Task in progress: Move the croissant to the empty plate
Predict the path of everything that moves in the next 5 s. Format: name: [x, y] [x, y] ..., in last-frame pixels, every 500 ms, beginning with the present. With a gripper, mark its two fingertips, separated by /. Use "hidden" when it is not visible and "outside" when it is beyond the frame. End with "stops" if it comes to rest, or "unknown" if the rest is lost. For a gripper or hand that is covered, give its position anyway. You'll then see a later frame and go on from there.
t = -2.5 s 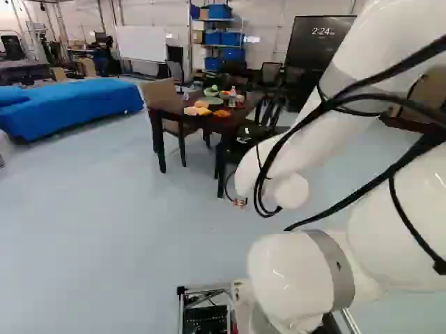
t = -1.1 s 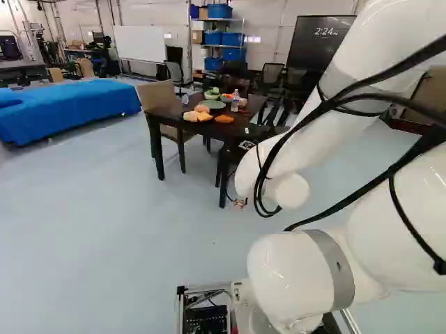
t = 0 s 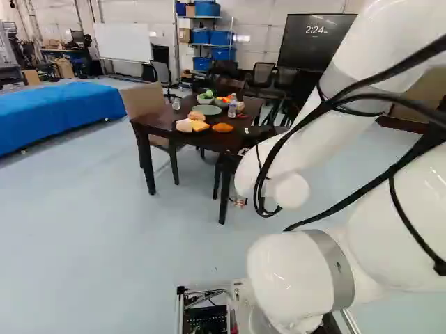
golden-brown croissant: [222, 127] [219, 133] [222, 138] [224, 143] [226, 146] stops
robot's right gripper: [232, 154]/[262, 153] [232, 154]/[262, 153] [232, 154]/[262, 153] [232, 154]/[262, 153] [232, 154]/[262, 153] [231, 145]/[261, 145] [228, 135]/[257, 134] [226, 134]/[253, 133] [224, 135]/[250, 135] stops

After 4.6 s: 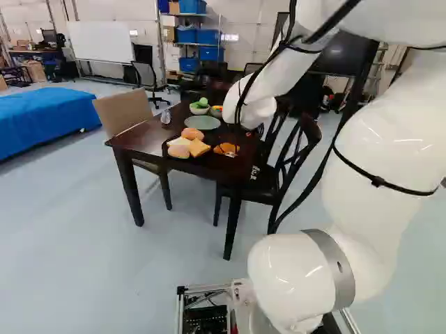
robot's right gripper: [223, 137]/[249, 136] [223, 137]/[248, 136] [223, 136]/[249, 136] [223, 135]/[249, 135] [223, 136]/[249, 136] [223, 138]/[250, 138] [223, 137]/[250, 140] [224, 135]/[250, 142] [225, 133]/[248, 145] [227, 132]/[246, 146] [230, 131]/[243, 148]

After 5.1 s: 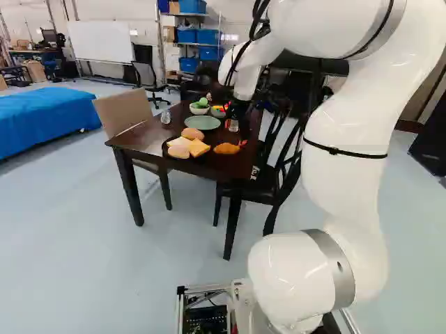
robot's right gripper: [230, 131]/[242, 148] [232, 130]/[240, 148] [231, 130]/[239, 148] [227, 130]/[234, 148] [226, 136]/[234, 153] [226, 139]/[233, 155] [226, 141]/[233, 156] [226, 143]/[232, 156] [227, 145]/[231, 155] [227, 146]/[231, 155] [227, 142]/[231, 151]

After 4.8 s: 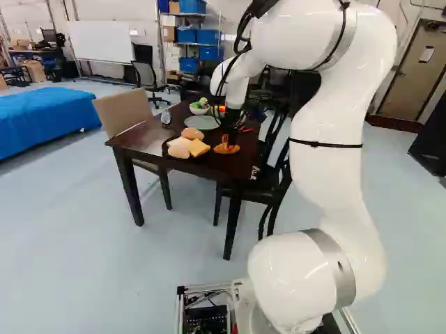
golden-brown croissant: [226, 148] [226, 148] [226, 148] [226, 148] [226, 148] [226, 147] [226, 140] [225, 132] [223, 124] [218, 120] [215, 118]
robot's right gripper: [227, 144]/[231, 153] [227, 139]/[232, 149] [227, 141]/[231, 151] [227, 145]/[231, 155] [227, 147]/[230, 154] [227, 146]/[230, 153] [228, 140]/[231, 147] [228, 132]/[231, 139] [223, 121]/[226, 129] [217, 118]/[219, 125] [216, 117]/[218, 124]

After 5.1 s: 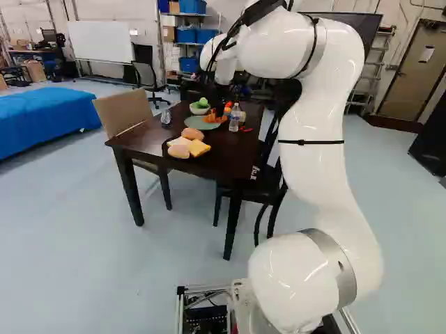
golden-brown croissant: [215, 118] [215, 118] [215, 118] [215, 118] [215, 118] [215, 118] [213, 118] [210, 117] [209, 121] [210, 129] [210, 132]

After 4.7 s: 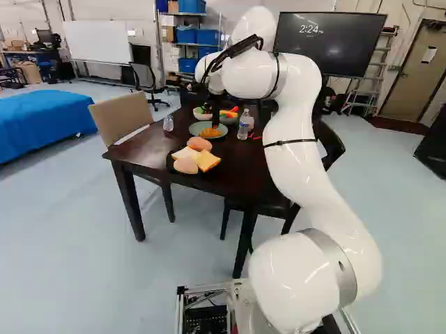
robot's right gripper: [210, 118]/[214, 131] [209, 115]/[215, 131] [210, 109]/[216, 126] [213, 111]/[220, 128] [217, 114]/[224, 132] [219, 117]/[227, 135] [225, 119]/[235, 138] [230, 119]/[242, 140] [233, 123]/[247, 145] stops

